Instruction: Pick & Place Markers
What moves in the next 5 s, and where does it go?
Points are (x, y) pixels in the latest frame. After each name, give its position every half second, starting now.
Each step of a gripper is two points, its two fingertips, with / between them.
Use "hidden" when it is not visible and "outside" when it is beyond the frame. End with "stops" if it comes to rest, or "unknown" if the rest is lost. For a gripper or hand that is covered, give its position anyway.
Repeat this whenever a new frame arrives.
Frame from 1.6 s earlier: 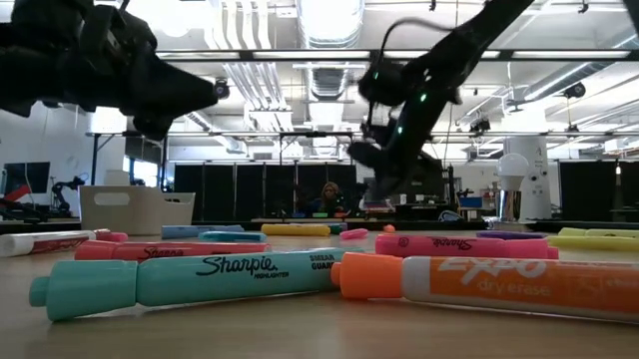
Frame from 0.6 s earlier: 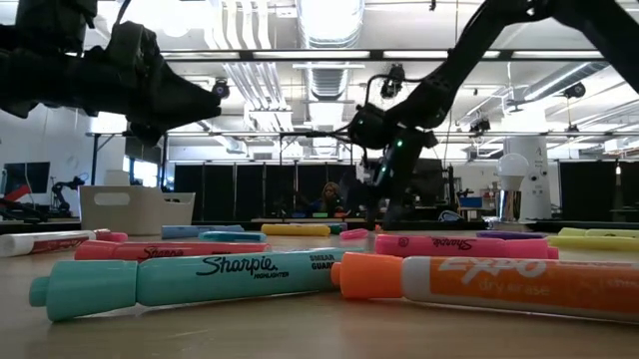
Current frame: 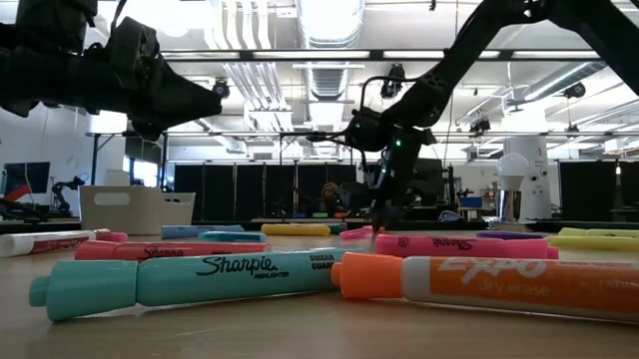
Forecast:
slim orange highlighter: (383, 229) (343, 163) (304, 96) (271, 71) (240, 56) (236, 51) (240, 70) (244, 90) hidden hidden hidden
robot's left gripper: (218, 108)/(218, 100) (221, 100)/(222, 92) (225, 93)/(225, 83) (220, 39)/(212, 23) (221, 40)/(214, 25) (223, 34)/(222, 30) (227, 34)/(226, 32) (227, 92)/(228, 91) (177, 150)/(178, 151) (155, 187)/(157, 188) (151, 178)/(157, 183)
robot's right gripper: (375, 231)/(381, 230) (380, 208)/(383, 207) (316, 118)/(318, 121) (278, 78)/(279, 82) (253, 66)/(255, 70) (244, 60)/(246, 64) (247, 74)/(251, 81) (266, 129)/(273, 136) stops

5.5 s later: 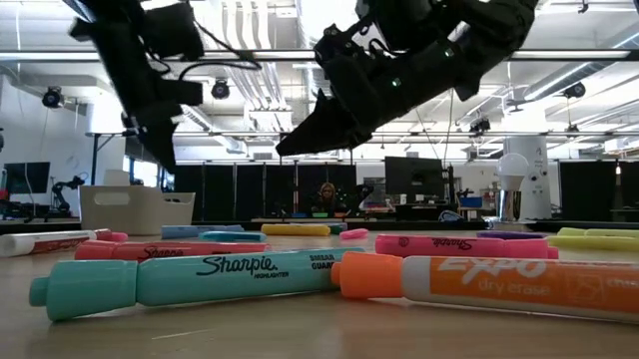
slim pink highlighter: (108, 237) (108, 237) (108, 237) (108, 237) (106, 237) (110, 232) (109, 231) (105, 234) (100, 232) (93, 220) (130, 205)
robot's left gripper: (171, 170)/(171, 171) (137, 207)/(137, 207) (134, 218)/(132, 221) (128, 231)/(126, 235) (126, 236)/(123, 240) (126, 236)/(126, 237) (154, 206)/(154, 206) (117, 216)/(115, 219) (118, 225)/(112, 229) (113, 237)/(111, 238) (155, 184)/(154, 184)
robot's right gripper: (278, 151)/(279, 152) (297, 163)/(298, 164) stops

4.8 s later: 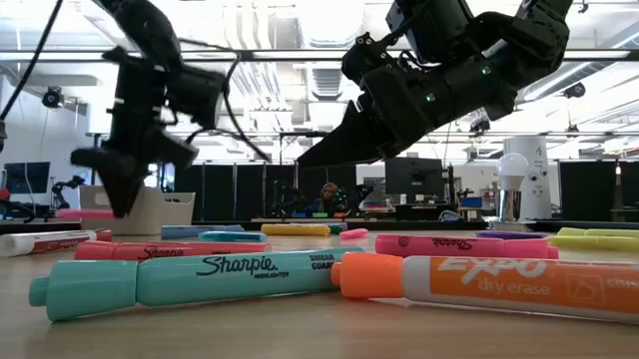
slim pink highlighter: (89, 213) (192, 191) hidden hidden hidden hidden hidden hidden hidden hidden hidden
slim yellow highlighter: hidden hidden hidden hidden hidden hidden hidden (186, 186) (167, 168) hidden hidden
robot's left gripper: (119, 213)/(118, 213) (196, 140)/(196, 141) (192, 164)/(192, 164) (203, 189)/(204, 189) (201, 217)/(202, 221) (207, 224)/(208, 229) (206, 231)/(206, 233) (195, 200)/(195, 201) (168, 162)/(169, 163) (146, 195)/(148, 196) (145, 196)/(147, 197)

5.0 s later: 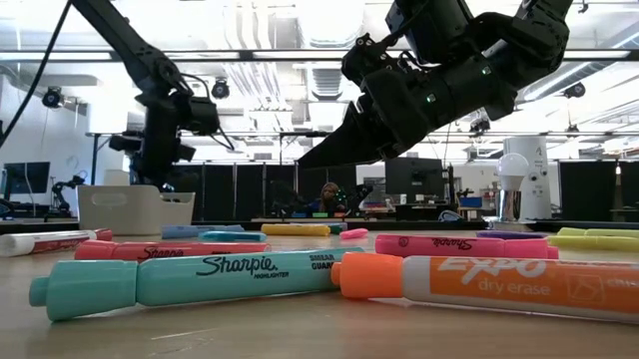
thick pink Sharpie highlighter: (466, 247) (466, 247) (466, 247) (466, 247) (466, 247) (466, 247) (466, 247) (466, 247) (452, 235) (371, 178) (294, 134)
robot's left gripper: (145, 196)/(147, 197) (140, 189)/(145, 192) (187, 153)/(192, 154) (231, 130)/(231, 130) (225, 137)/(225, 137) (225, 138)/(225, 138) (222, 143)/(222, 143) (222, 144)/(222, 144) (222, 144)/(222, 144) (219, 136)/(218, 135) (216, 108)/(207, 97)
robot's right gripper: (299, 165)/(300, 165) (299, 165)/(300, 165) (297, 161)/(298, 161) (296, 159)/(297, 160) (289, 129)/(289, 130) (335, 168)/(337, 171) (431, 118)/(422, 142) (480, 210)/(480, 216) (523, 263)/(521, 262) (394, 187)/(396, 187) (316, 150)/(320, 151)

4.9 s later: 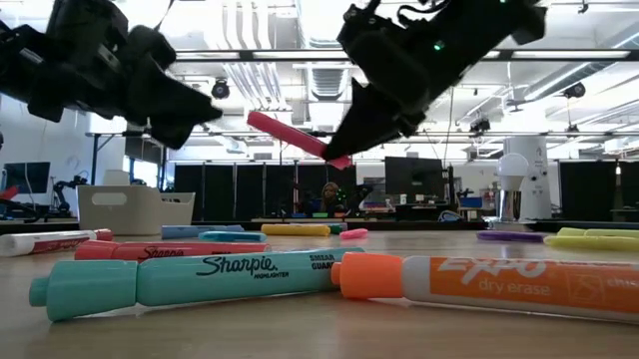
thick pink Sharpie highlighter: (299, 140) (277, 113) (263, 97) (260, 95) (257, 102) (253, 100) (255, 81) (243, 78) (143, 104) hidden hidden
robot's left gripper: (217, 114)/(209, 103) (217, 99)/(207, 87) (221, 93)/(213, 82) (225, 91)/(217, 79) (228, 84)/(219, 72) (229, 88)/(223, 81) (229, 73)/(224, 67) (229, 59)/(224, 52) (107, 65)/(98, 53) outside outside
robot's right gripper: (325, 158)/(328, 158) (294, 120)/(298, 122) (287, 117)/(291, 120) (283, 116)/(287, 118) (282, 118)/(285, 121) (272, 121)/(276, 123) (271, 120)/(278, 124) (298, 128)/(307, 133) (314, 138)/(320, 142) stops

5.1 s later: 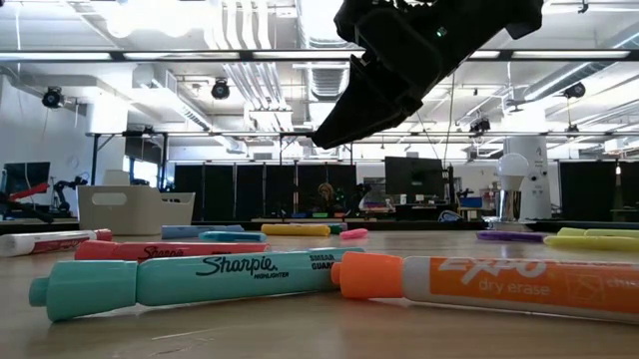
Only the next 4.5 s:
thick golden-yellow highlighter: (296, 229) (296, 229) (296, 229) (296, 229) (296, 229) (296, 229) (296, 229) (294, 229) (293, 215) (292, 201)
robot's left gripper: outside outside (149, 77)/(143, 72) (214, 88)/(214, 86) (212, 112)/(211, 112) (211, 115)/(211, 114) (211, 122)/(210, 121) (210, 126)/(209, 125) (210, 126)/(209, 126) (215, 128)/(214, 124)
robot's right gripper: (316, 143)/(321, 146) (316, 143)/(321, 147) (304, 132)/(311, 137) (315, 147)/(331, 155) (319, 174)/(340, 182) (326, 180)/(343, 185) (319, 207)/(333, 208) (311, 239)/(324, 236) (312, 237)/(318, 236) (314, 205)/(317, 205)

